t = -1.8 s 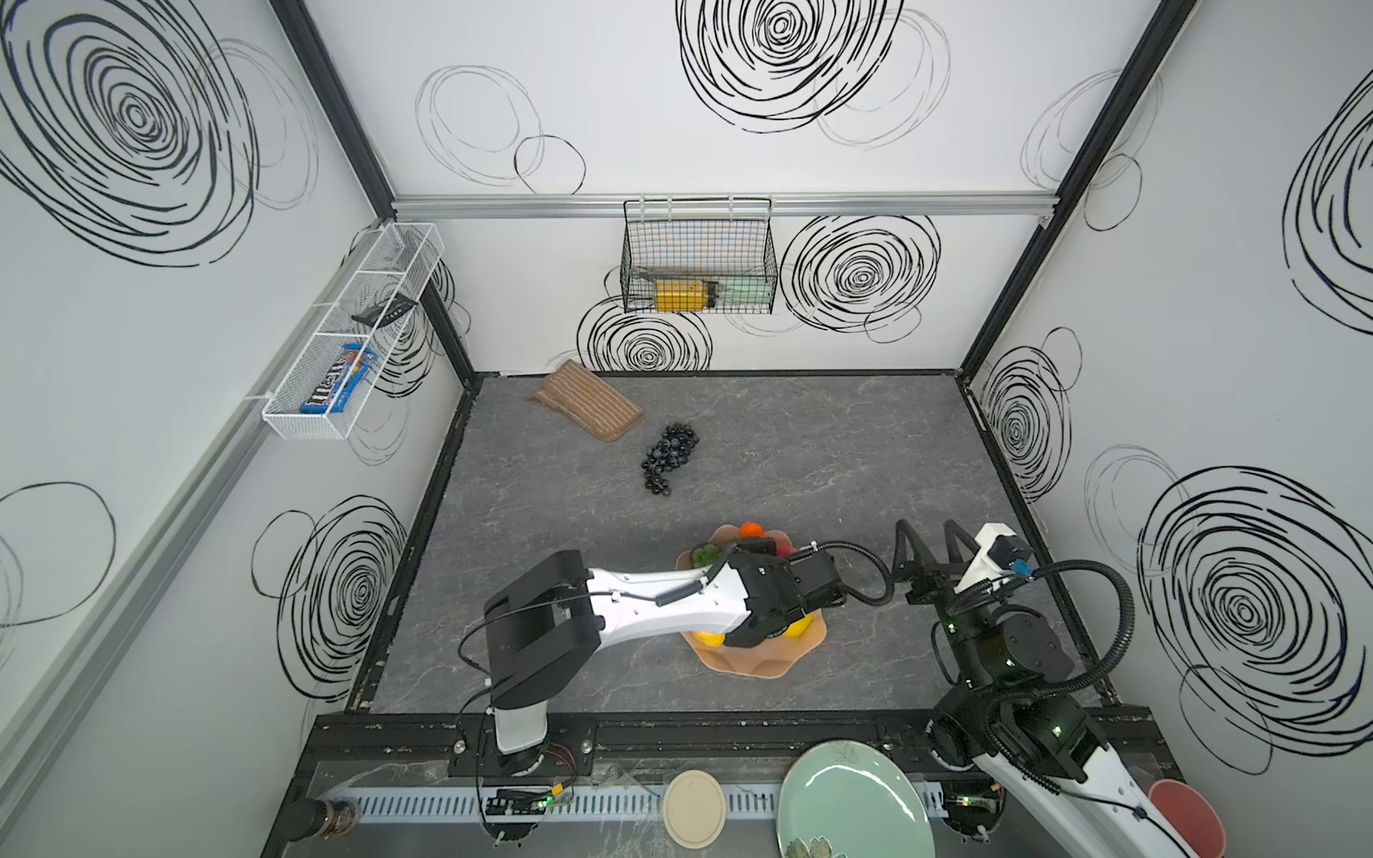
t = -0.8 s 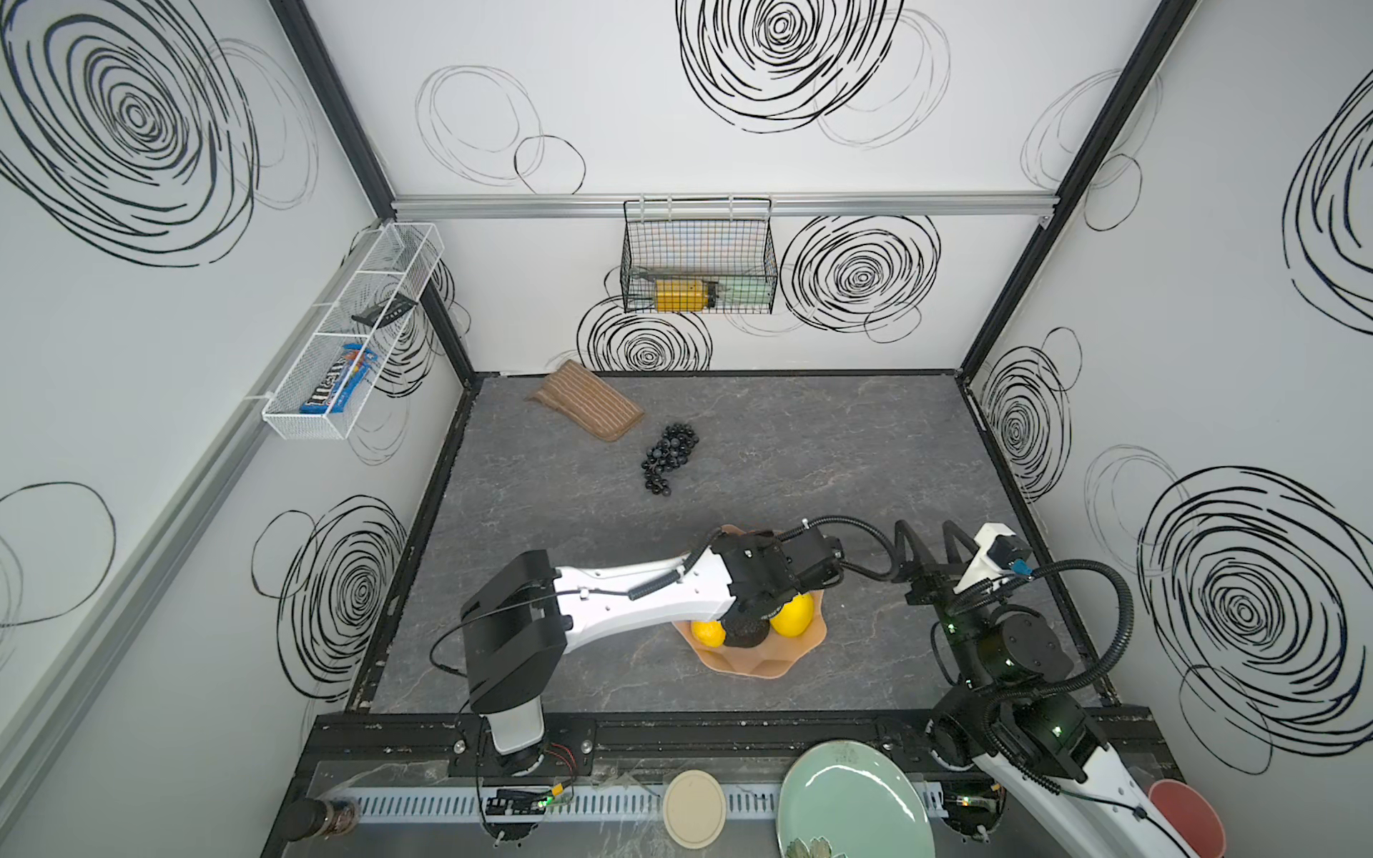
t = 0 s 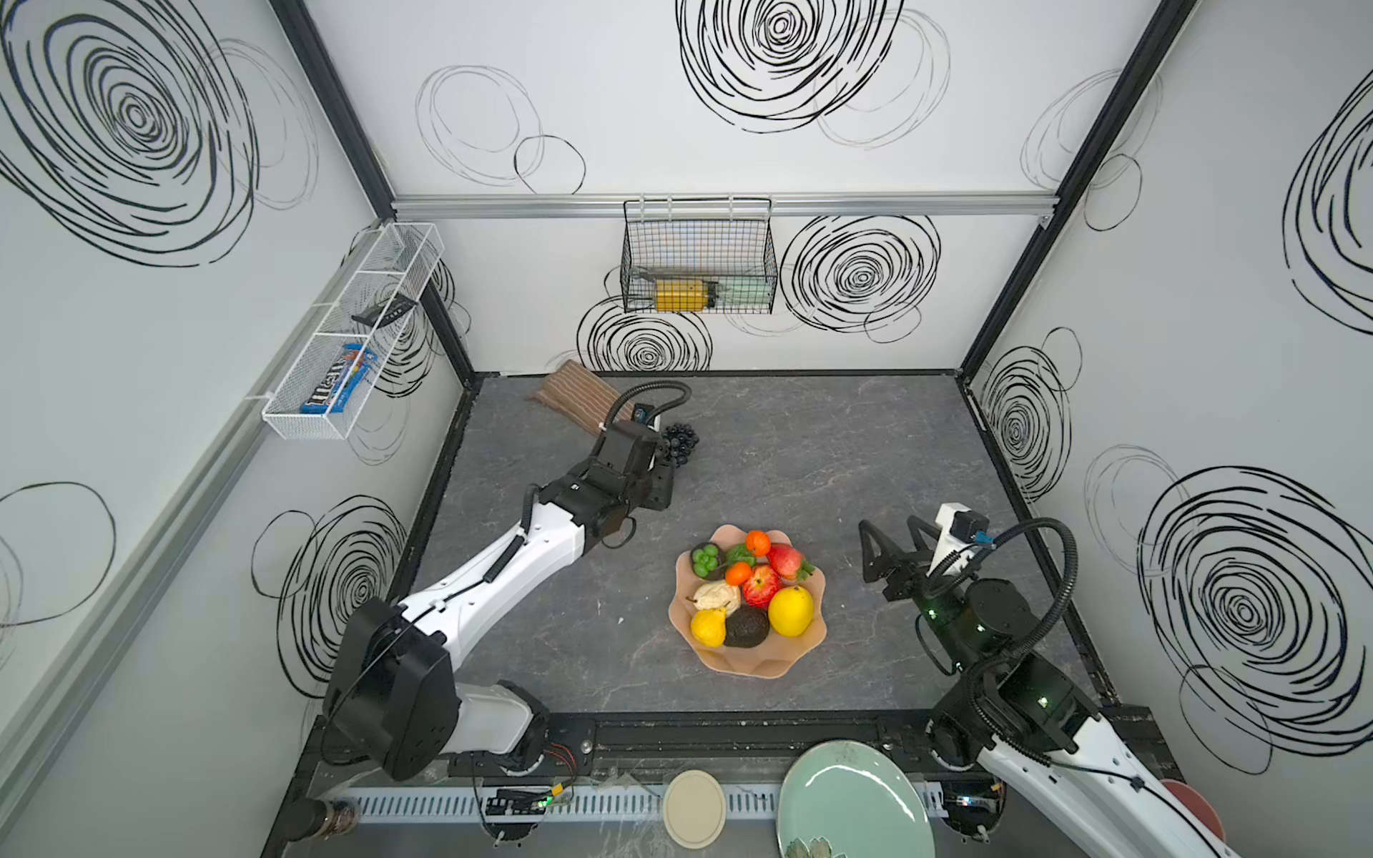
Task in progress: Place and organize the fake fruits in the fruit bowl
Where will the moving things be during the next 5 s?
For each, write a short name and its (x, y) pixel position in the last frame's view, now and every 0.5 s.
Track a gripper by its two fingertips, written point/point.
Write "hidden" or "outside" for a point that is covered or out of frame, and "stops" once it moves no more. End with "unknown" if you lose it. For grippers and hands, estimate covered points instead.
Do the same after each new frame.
bunch of dark grapes: (667, 455) (667, 455) (667, 457) (671, 461) (678, 466) stops
robot's left gripper: (634, 466)/(669, 473) (653, 446)/(695, 456) (666, 423)/(708, 438) (672, 434)/(712, 445) (696, 453)/(725, 460) (673, 444)/(707, 449) (652, 485)/(682, 484) (681, 493)/(706, 491) (677, 486)/(701, 483) stops
robot's right gripper: (860, 523)/(907, 520) (842, 529)/(887, 521) (841, 529)/(886, 521) (841, 529)/(886, 521) (833, 527)/(879, 520) (791, 485)/(819, 480) (756, 460)/(771, 456) (742, 466)/(755, 458) (731, 473)/(741, 463) (722, 471)/(731, 457) (710, 473)/(716, 460)

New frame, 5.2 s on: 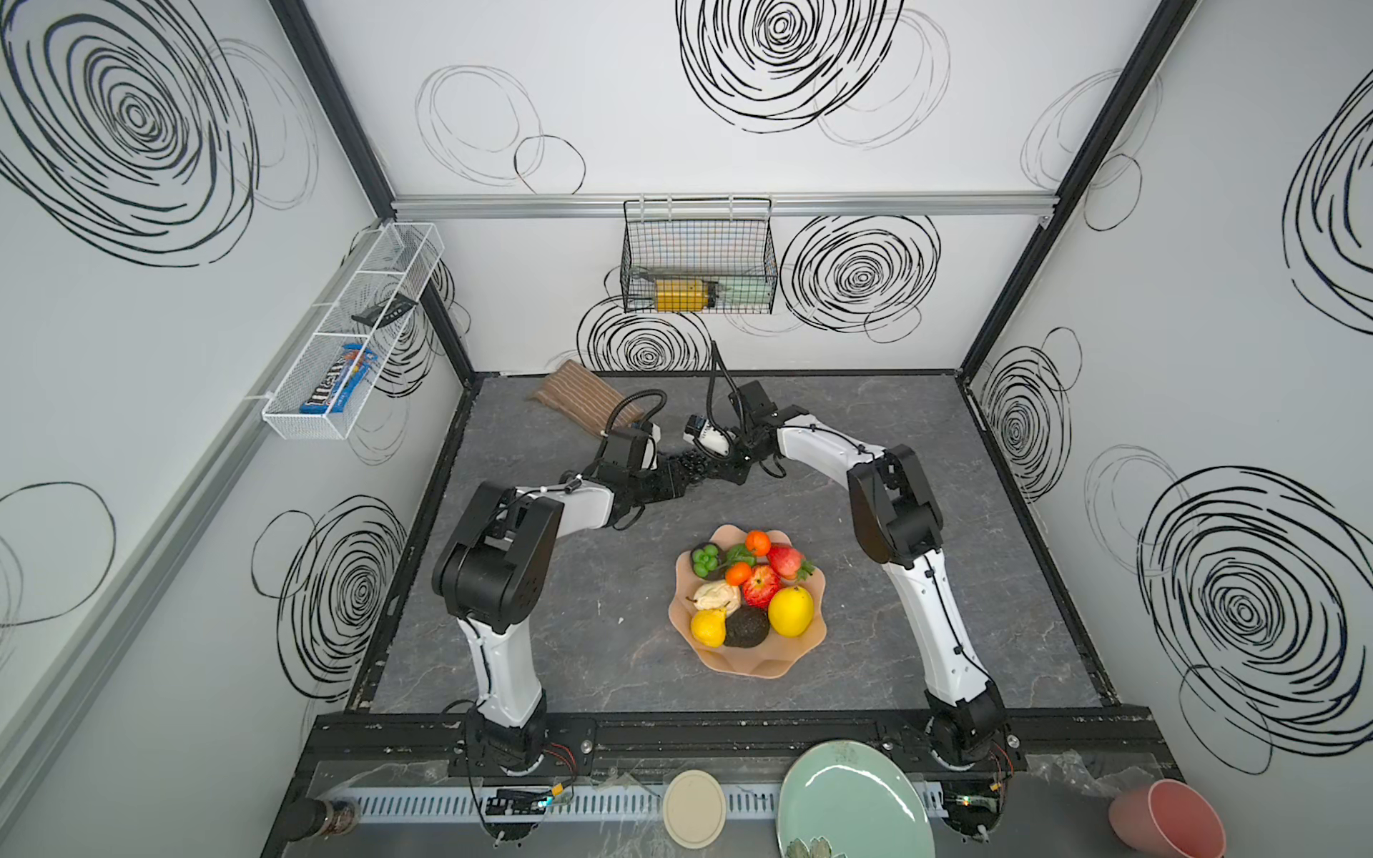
bunch of dark grapes: (684, 470) (684, 470) (688, 469) (700, 463) (709, 457) (712, 457) (730, 531) (751, 576) (751, 611) (751, 630) (743, 639)
robot's left gripper: (669, 481)/(691, 477) (663, 488)/(685, 483) (645, 490)/(669, 486) (625, 511)/(657, 510) (599, 517)/(636, 517) stops
robot's right gripper: (707, 475)/(712, 465) (713, 478)/(713, 477) (719, 456)/(720, 455) (719, 445)/(720, 443) (723, 440)/(725, 438) (728, 438)/(730, 436) (749, 512)/(750, 510) (767, 564)/(768, 562) (763, 603)/(764, 601) (759, 626)/(760, 624) (746, 640)/(747, 638)

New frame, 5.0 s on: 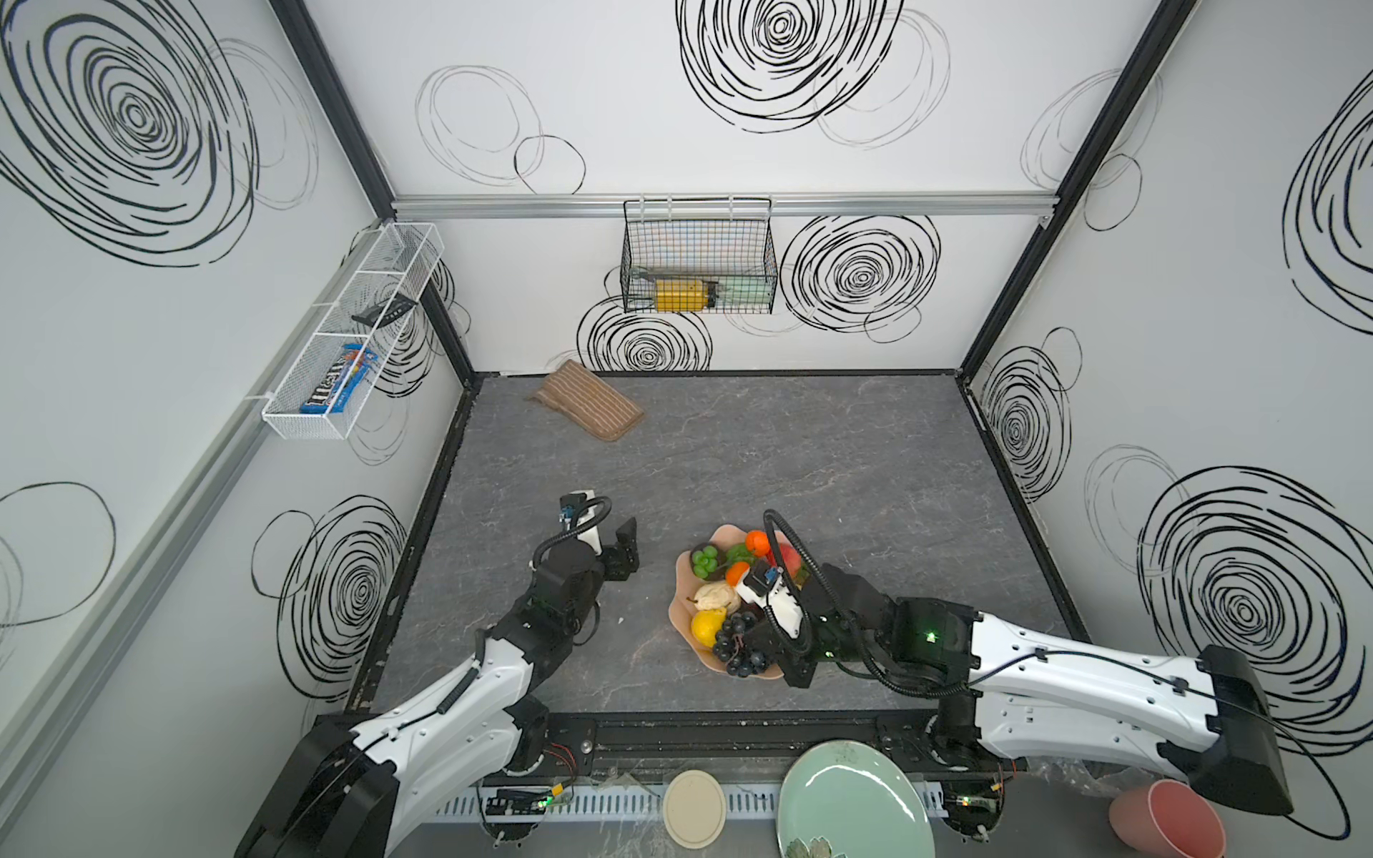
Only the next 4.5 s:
robot's left gripper: (593, 522)/(633, 521) (593, 522)/(633, 521) (595, 523)/(634, 522) (595, 523)/(634, 522) (589, 521)/(630, 519) (544, 514)/(588, 503) (515, 489)/(569, 475) (517, 491)/(569, 481) (518, 487)/(571, 479) (528, 485)/(580, 482)
robot's right gripper: (745, 641)/(746, 639) (740, 628)/(742, 626) (736, 613)/(740, 609) (734, 610)/(745, 597) (765, 547)/(784, 533) (890, 479)/(924, 485) (901, 490)/(941, 499) (890, 492)/(931, 495) (877, 488)/(928, 490) (878, 488)/(928, 490)

